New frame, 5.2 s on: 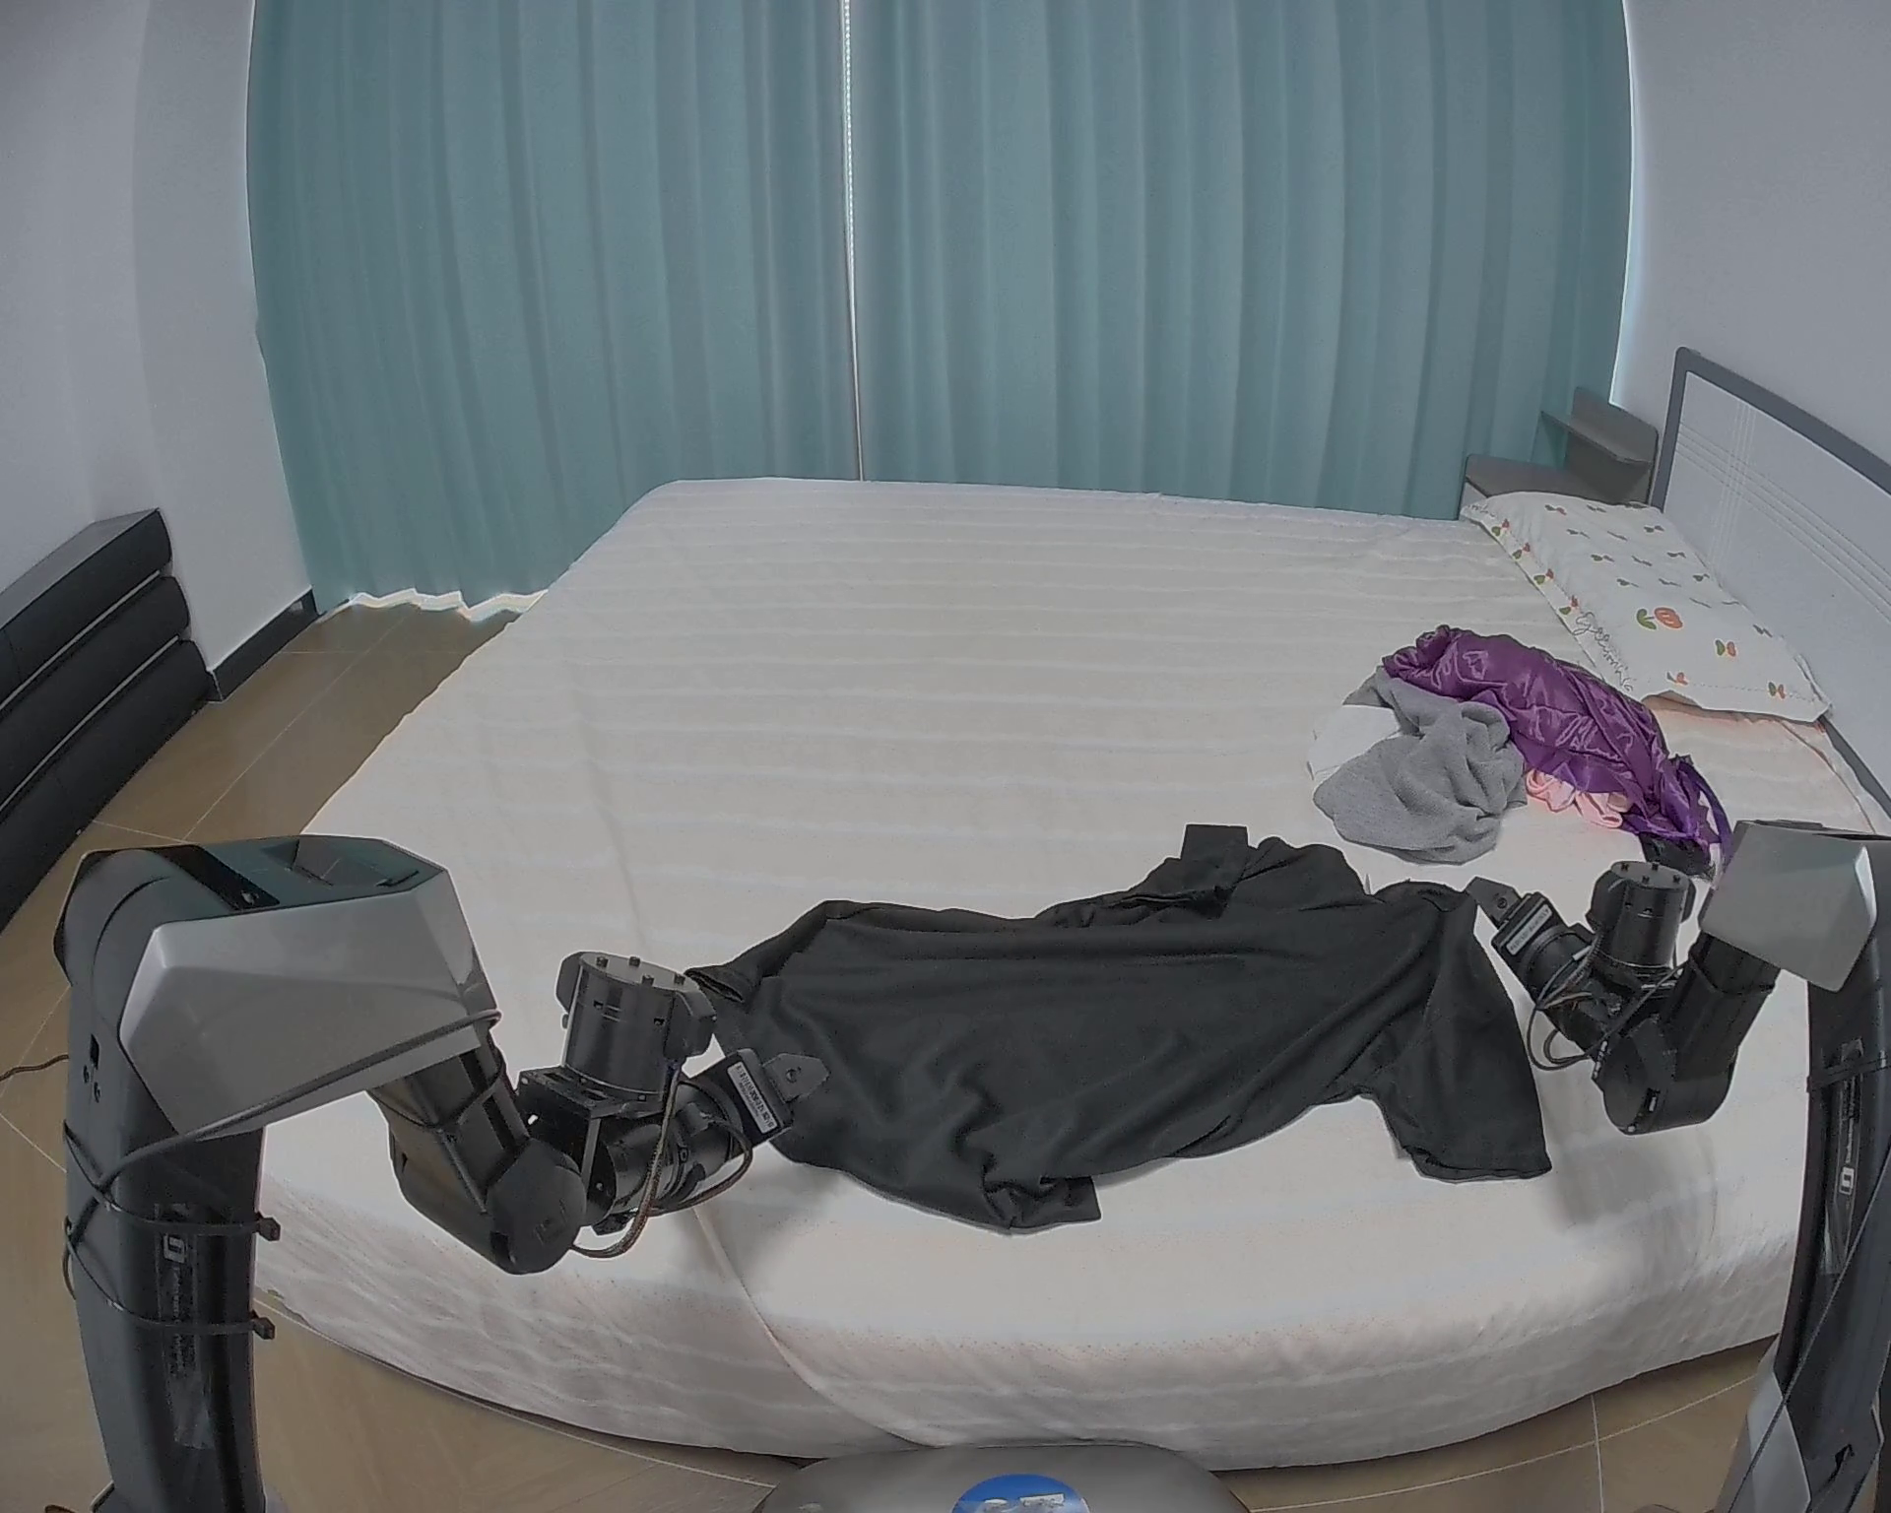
black short-sleeved shirt: (1146, 1028) (1146, 1028) (1142, 1019) (1127, 1005) (1111, 990) (1068, 993) (1055, 999) (1069, 990) (1082, 982) stops
robot's left gripper: (705, 1131)/(814, 1068) (656, 1198)/(765, 1130) (649, 1212)/(753, 1137) (666, 1185)/(765, 1102) (675, 1181)/(773, 1098) (694, 1183)/(800, 1108) (718, 1138)/(831, 1074) (751, 1080)/(757, 1076) (712, 1005)/(718, 1001) (684, 932)/(689, 927) (664, 934)/(733, 876)
robot's right gripper: (1479, 891)/(1534, 964) (1485, 973)/(1528, 1060) (1466, 1022)/(1505, 1112) (1463, 1021)/(1503, 1110) (1466, 1011)/(1506, 1101) (1452, 1016)/(1494, 1105) (1448, 1020)/(1490, 1109) (1447, 1022)/(1490, 1111) (1446, 1022)/(1489, 1110) (1435, 1027)/(1479, 1114) (1427, 1034)/(1471, 1121)

